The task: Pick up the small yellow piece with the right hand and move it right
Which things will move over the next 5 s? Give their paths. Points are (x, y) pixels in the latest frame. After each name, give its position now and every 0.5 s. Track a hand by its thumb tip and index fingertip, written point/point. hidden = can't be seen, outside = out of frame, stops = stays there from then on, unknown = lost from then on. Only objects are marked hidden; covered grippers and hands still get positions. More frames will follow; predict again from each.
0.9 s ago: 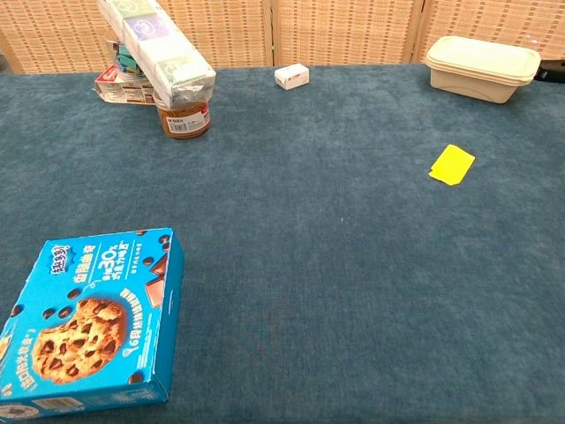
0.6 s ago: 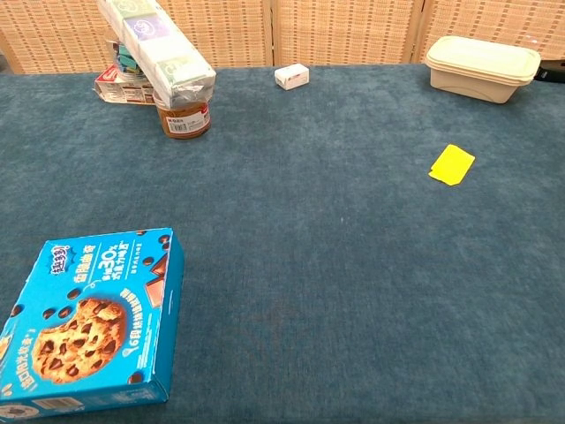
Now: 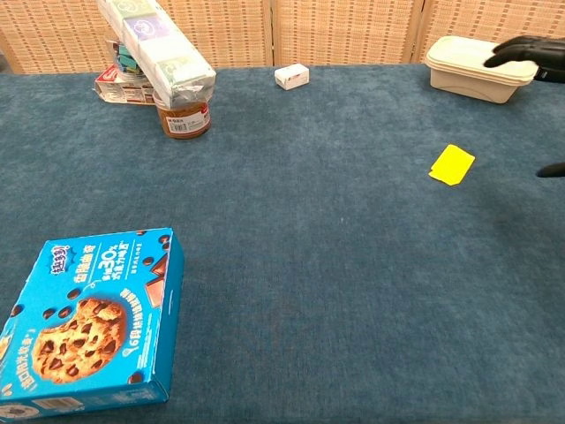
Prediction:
small yellow piece: (452, 164) (452, 164) (452, 164) (452, 164) (452, 163) (452, 163) (453, 159) (454, 157) (465, 128) hidden hidden
right robot hand: (537, 174)/(485, 64) (474, 170)/(425, 89) (459, 181)/(407, 108) (450, 187)/(403, 115) (446, 183)/(403, 112) (444, 182)/(418, 137) (443, 173)/(430, 155) (444, 168)/(443, 160) (464, 118)/(467, 110) outside outside

